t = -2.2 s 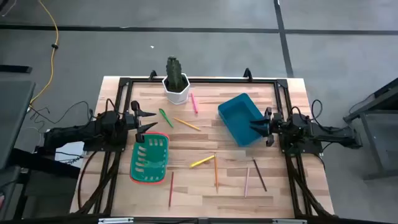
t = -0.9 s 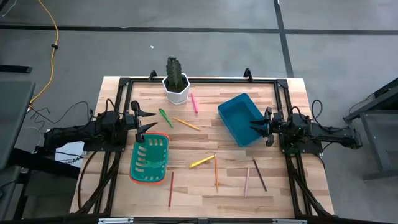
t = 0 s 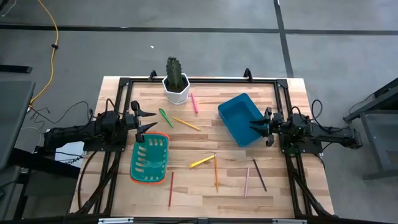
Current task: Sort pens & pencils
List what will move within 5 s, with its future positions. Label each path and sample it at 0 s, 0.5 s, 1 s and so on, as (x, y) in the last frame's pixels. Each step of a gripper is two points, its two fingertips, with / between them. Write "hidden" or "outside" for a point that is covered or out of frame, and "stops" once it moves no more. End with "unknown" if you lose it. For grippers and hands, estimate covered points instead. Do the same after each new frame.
robot's left gripper: (156, 115)/(158, 123) (157, 115)/(158, 123) (155, 114)/(156, 120) (145, 104)/(143, 110) (133, 98)/(130, 104) (132, 97)/(128, 103) (123, 90)/(119, 94) (118, 86)/(116, 94) (147, 95)/(146, 103) (164, 116)/(162, 124) (167, 123)/(165, 130)
robot's right gripper: (249, 126)/(249, 122) (249, 126)/(249, 122) (249, 126)/(249, 122) (256, 116)/(254, 114) (259, 107)/(257, 107) (255, 109)/(254, 110) (269, 96)/(266, 96) (280, 92)/(278, 89) (246, 100)/(246, 97) (223, 116)/(222, 112) (219, 140)/(220, 137)

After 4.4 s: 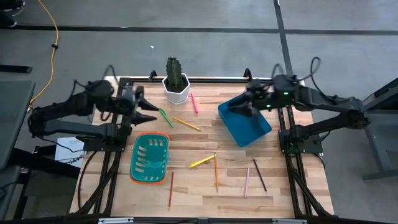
robot's left gripper: (161, 112)/(159, 119) (169, 122)/(167, 129) (165, 125)/(163, 132) (159, 124)/(159, 131) (155, 128)/(155, 136) (154, 127)/(155, 134) (152, 130)/(152, 138) stops
robot's right gripper: (226, 111)/(226, 107) (218, 135)/(219, 132) (223, 157)/(225, 154) (243, 170)/(246, 167) (262, 185)/(266, 183) (259, 193)/(264, 192) (253, 183)/(258, 182) (255, 163)/(259, 161) (257, 173)/(261, 172) (260, 176)/(264, 176) (258, 178)/(262, 177)

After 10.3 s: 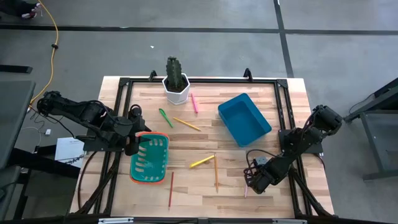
black pencil: (259, 175) (252, 176) (245, 176) (237, 161) (238, 133) (240, 117) (240, 113) (241, 117) (241, 121) stops
robot's right gripper: (260, 179)/(260, 179) (255, 180)/(256, 180) (246, 181)/(247, 181) (238, 164)/(238, 164) (240, 138)/(241, 138) (242, 120)/(243, 119) (243, 119)/(244, 118) (242, 120)/(245, 119) (238, 128)/(241, 126) (213, 137)/(215, 136) (205, 155)/(207, 153)

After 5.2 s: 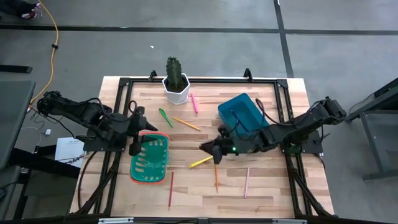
robot's left gripper: (158, 131)/(158, 139) (165, 124)/(164, 133) (162, 133)/(162, 141) (170, 130)/(169, 138) (179, 118)/(178, 125) (182, 119)/(180, 126) (191, 112)/(189, 118) (190, 116)/(187, 122) (190, 119)/(187, 125) stops
robot's right gripper: (199, 146)/(200, 143) (193, 130)/(194, 128) (206, 149)/(208, 146) (201, 130)/(202, 128) (199, 121)/(201, 119) (201, 122)/(202, 120) (202, 123)/(204, 120) (211, 118)/(213, 115) (220, 109)/(223, 106) stops

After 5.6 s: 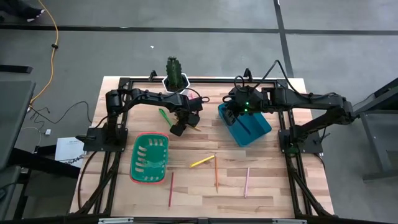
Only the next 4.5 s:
yellow-orange pencil: (187, 124) (187, 124) (187, 125) (187, 126) (187, 126) (188, 124) (193, 120) (200, 115) (208, 109) (215, 98)
robot's left gripper: (189, 123)/(185, 128) (188, 123)/(184, 128) (188, 123)/(185, 128) (187, 125)/(186, 126) (186, 126)/(185, 127) (188, 126)/(187, 126) (193, 122)/(193, 123) (199, 118)/(199, 119) (208, 108)/(208, 109) (214, 97)/(214, 98)
robot's right gripper: (222, 109)/(225, 106) (222, 109)/(225, 106) (222, 109)/(225, 106) (222, 109)/(225, 106) (223, 109)/(225, 106) (223, 108)/(225, 105) (229, 101)/(232, 98) (240, 93)/(243, 91) (238, 96)/(241, 93) (234, 96)/(236, 93)

